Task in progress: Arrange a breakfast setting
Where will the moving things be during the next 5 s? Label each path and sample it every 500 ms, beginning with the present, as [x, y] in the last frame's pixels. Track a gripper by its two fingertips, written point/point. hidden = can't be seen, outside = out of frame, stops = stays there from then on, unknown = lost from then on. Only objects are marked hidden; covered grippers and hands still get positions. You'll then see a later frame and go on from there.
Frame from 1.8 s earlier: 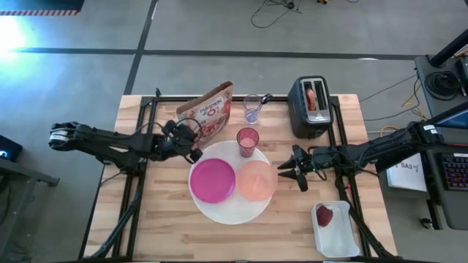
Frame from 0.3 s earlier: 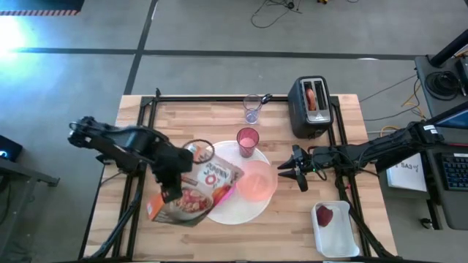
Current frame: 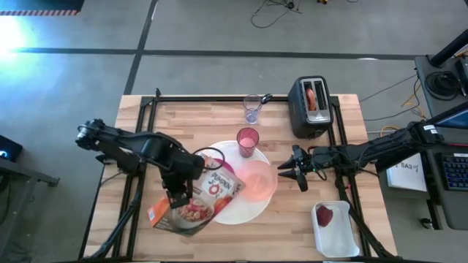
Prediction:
orange cereal bag: [197, 198] [207, 202] [219, 203] [220, 204] [224, 205] [226, 203] [226, 204] [225, 205] [229, 207] [228, 206] [223, 203]
robot's left gripper: [179, 199]/[179, 199] [190, 202]/[190, 202] [207, 198]/[207, 198] [209, 196]/[209, 196] [217, 187]/[217, 187] [221, 184]/[221, 184] [222, 185]/[222, 185] [221, 187]/[221, 187] [224, 187]/[224, 187] [226, 190]/[226, 190] [216, 196]/[216, 196]

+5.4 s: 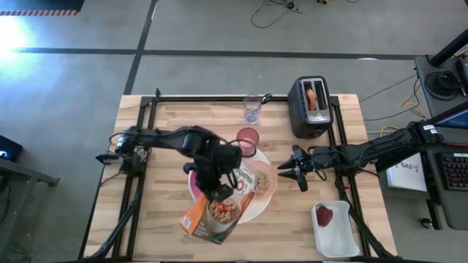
orange cereal bag: [219, 200] [218, 190] [200, 181] [186, 156] [173, 122] [165, 110] [156, 108] [154, 107] [152, 106] [151, 104] [151, 102]
robot's left gripper: [210, 200]/[210, 200] [203, 200]/[203, 200] [183, 201]/[183, 201] [173, 176]/[173, 176] [171, 144]/[171, 144] [169, 133]/[169, 133] [164, 132]/[164, 132] [160, 131]/[160, 131] [158, 130]/[158, 130] [154, 127]/[156, 127] [152, 123]/[155, 123]

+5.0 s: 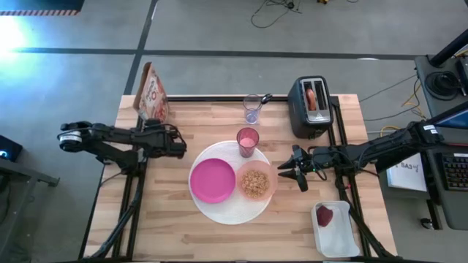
robot's left gripper: [152, 123]/[155, 123] [153, 126]/[156, 126] [151, 128]/[157, 129] [150, 132]/[159, 132] [156, 144]/[165, 145] [180, 145]/[187, 149] [196, 140]/[203, 146] [196, 129]/[202, 135] [198, 136]/[203, 142] [201, 135]/[205, 143] [203, 134]/[208, 142]

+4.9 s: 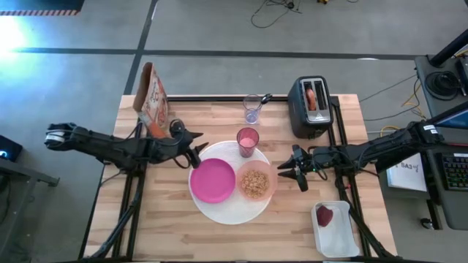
robot's right gripper: [278, 174]/[278, 169] [279, 174]/[279, 170] [275, 164]/[275, 158] [277, 140]/[279, 136] [301, 106]/[306, 105] [305, 105]/[310, 103] [310, 99]/[316, 98] [310, 101]/[315, 100] [309, 101]/[314, 100] [307, 101]/[310, 100] [312, 97]/[313, 97]

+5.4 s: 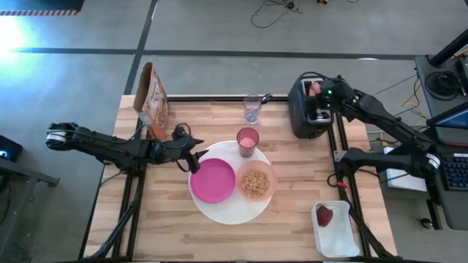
bagel half: [314, 91] [309, 87] [276, 109] [258, 125] [241, 140] [236, 144] [231, 148] [229, 150] [229, 150] [229, 150] [217, 151]
robot's left gripper: [204, 142]/[207, 150] [206, 140]/[210, 148] [214, 137]/[217, 146] [219, 137]/[221, 147] [222, 141]/[224, 152] [224, 142]/[226, 153] [224, 145]/[225, 155] [225, 148]/[225, 153] [225, 151]/[225, 152] [225, 151]/[225, 152] [215, 153]/[215, 154]
robot's right gripper: [316, 95]/[317, 94] [312, 89]/[313, 89] [282, 110]/[282, 109] [258, 135]/[258, 134] [246, 140]/[246, 138] [242, 147]/[241, 146] [240, 148]/[240, 146] [236, 148]/[236, 146] [237, 149]/[236, 145] [249, 135]/[249, 129] [263, 135]/[264, 131]

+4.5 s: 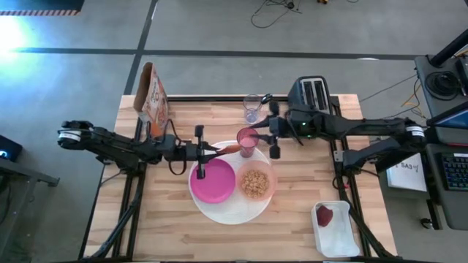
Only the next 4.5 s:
bagel half: [229, 150] [217, 151] [212, 175] [215, 185] stops
robot's left gripper: [225, 151]/[225, 152] [215, 153]/[215, 154] [211, 176]/[211, 177] [213, 184]/[213, 185] [210, 176]/[211, 180] [208, 164]/[210, 169] [210, 161]/[211, 167] [210, 162]/[212, 167] [207, 175]/[208, 180] [204, 179]/[205, 184]
robot's right gripper: [249, 135]/[249, 129] [263, 135]/[264, 131] [267, 140]/[268, 137] [270, 141]/[271, 137] [272, 142]/[273, 138] [289, 148]/[291, 145] [296, 151]/[300, 147] [296, 158]/[301, 155] [298, 172]/[304, 169] [306, 190]/[314, 188]

